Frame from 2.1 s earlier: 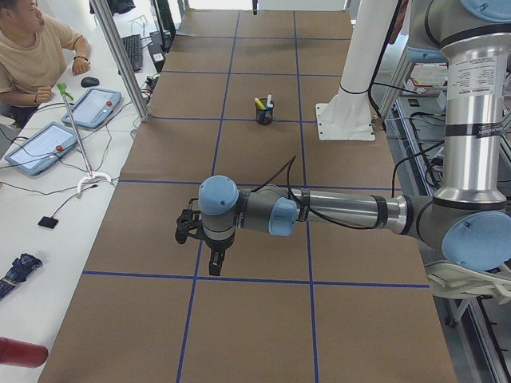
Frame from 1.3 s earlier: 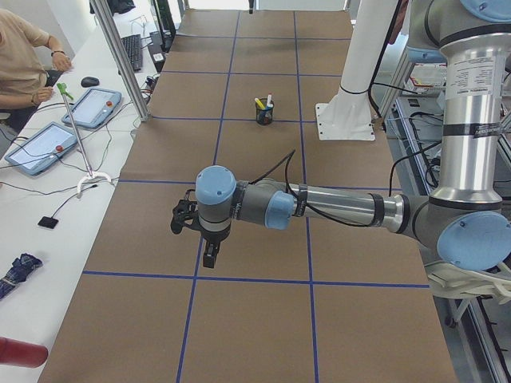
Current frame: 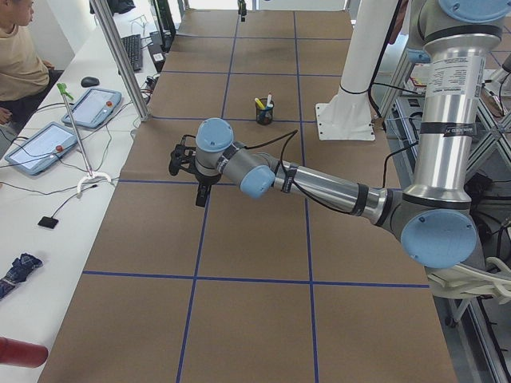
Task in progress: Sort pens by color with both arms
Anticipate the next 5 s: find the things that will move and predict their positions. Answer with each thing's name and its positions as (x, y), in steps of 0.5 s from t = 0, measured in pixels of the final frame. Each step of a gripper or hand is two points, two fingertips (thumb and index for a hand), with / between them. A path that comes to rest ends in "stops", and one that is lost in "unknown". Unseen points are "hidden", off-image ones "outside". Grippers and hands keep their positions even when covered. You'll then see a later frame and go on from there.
hand on the left: (10, 113)/(11, 119) outside outside outside outside outside (42, 58)/(46, 63) outside outside outside outside
robot's left gripper: (201, 202)/(209, 178) (208, 163)/(212, 141) (225, 141)/(225, 121) (244, 125)/(243, 106) (260, 119)/(259, 103) (265, 113)/(264, 101) (271, 110)/(269, 101) stops

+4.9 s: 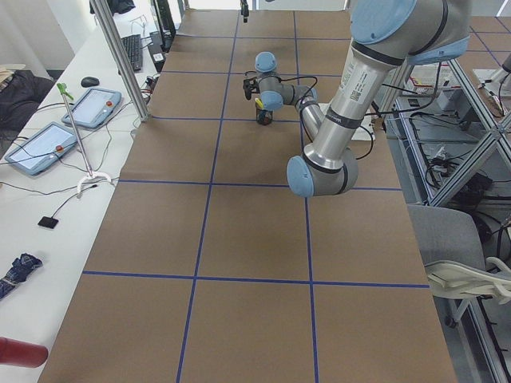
blue pen: (264, 113) (264, 106) (264, 100) (260, 96) (248, 94) (225, 96) (205, 96) (199, 97) (202, 101) (207, 105) (208, 106)
robot's left gripper: (270, 107)/(269, 104) (268, 104)/(268, 101) (270, 96)/(269, 93) (269, 90)/(269, 86) (256, 91)/(255, 88) (234, 96)/(234, 92) (215, 94)/(214, 91) (207, 95)/(207, 92) (215, 102)/(215, 99) (219, 105)/(219, 101) (218, 101)/(221, 86)

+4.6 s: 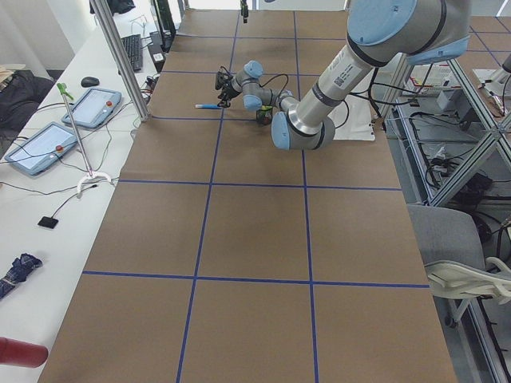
hand on the left: outside outside outside outside outside outside outside outside (50, 67)/(56, 70) (64, 70)/(70, 71) (85, 74)/(92, 73)
hand on the right: outside outside outside outside outside outside outside outside (38, 69)/(45, 70) (45, 71)/(51, 73) (54, 74)/(59, 77)
robot's left gripper: (219, 105)/(219, 99) (218, 97)/(221, 81) (224, 90)/(226, 74) (233, 99)/(238, 83) (230, 120)/(238, 105) (232, 140)/(240, 125) stops
robot's right gripper: (246, 23)/(244, 16) (246, 23)/(243, 16) (245, 23)/(243, 16) (244, 23)/(242, 16) (242, 30)/(242, 23) (244, 46)/(246, 41) (255, 66)/(260, 62) (265, 83)/(274, 80) (266, 93)/(275, 90) (268, 96)/(273, 95) (269, 97)/(272, 96)

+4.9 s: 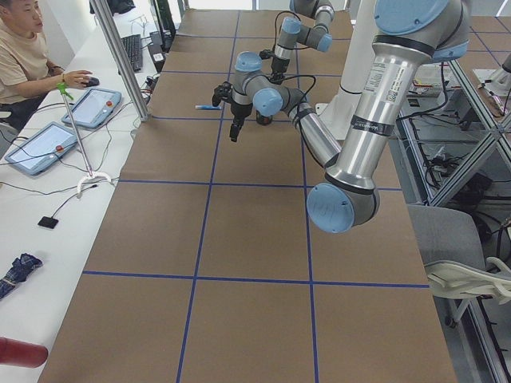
white marker with red cap: hidden hidden hidden hidden hidden hidden hidden (201, 99) (194, 103) (195, 107) (197, 111)
robot's right gripper: (269, 97)/(272, 96) (269, 96)/(271, 96) (267, 91)/(269, 90) (270, 78)/(272, 78) (270, 68)/(272, 68) (253, 66)/(255, 66) (231, 76)/(233, 76) (209, 89)/(211, 90) (199, 96)/(202, 97) (203, 102)/(206, 103) (206, 105)/(208, 105)

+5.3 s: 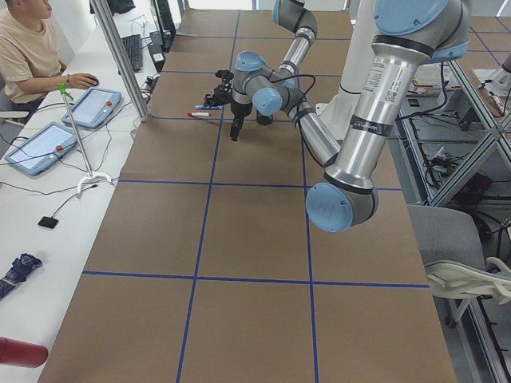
hand on the left: (90, 76)/(98, 80) (90, 76)/(98, 80) (90, 76)/(98, 80) (90, 76)/(98, 80) (90, 76)/(98, 80) (90, 76)/(98, 80) (89, 76)/(97, 80) (89, 76)/(97, 80) (89, 76)/(97, 80) (85, 72)/(91, 73) (67, 52)/(72, 49)
robot's left gripper: (234, 140)/(240, 125) (234, 140)/(240, 124) (234, 136)/(239, 121) (239, 123)/(241, 106) (251, 117)/(252, 101) (258, 116)/(258, 102) (258, 112)/(258, 99) (264, 110)/(263, 102) (266, 110)/(266, 104) stops
robot's right gripper: (205, 105)/(209, 105) (202, 102)/(215, 102) (208, 93)/(221, 90) (222, 74)/(230, 67) (232, 62)/(237, 56) (237, 62)/(240, 54) stops

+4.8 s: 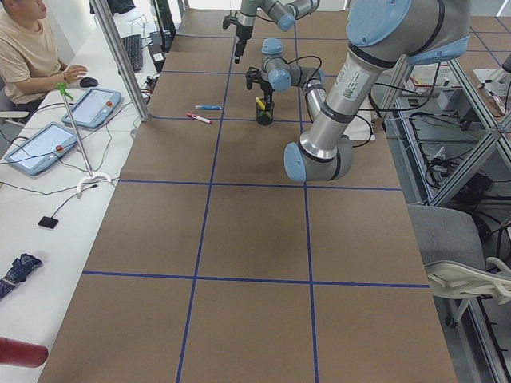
green pen: (264, 113) (264, 113) (265, 113) (265, 112) (263, 107) (260, 99) (258, 91) (242, 95) (223, 102) (205, 109) (197, 112)
hand on the left: (81, 70)/(87, 69) (49, 30)/(52, 25) (52, 32)/(56, 29) (79, 64)/(86, 66) (90, 76)/(98, 80) stops
robot's left gripper: (267, 111)/(267, 105) (268, 111)/(268, 105) (268, 110)/(268, 107) (269, 108)/(269, 105) (270, 103)/(270, 100) (269, 95)/(269, 92) (264, 87)/(264, 84) (253, 85)/(253, 81) (234, 94)/(235, 91) (212, 108)/(213, 104) (197, 114)/(198, 111)

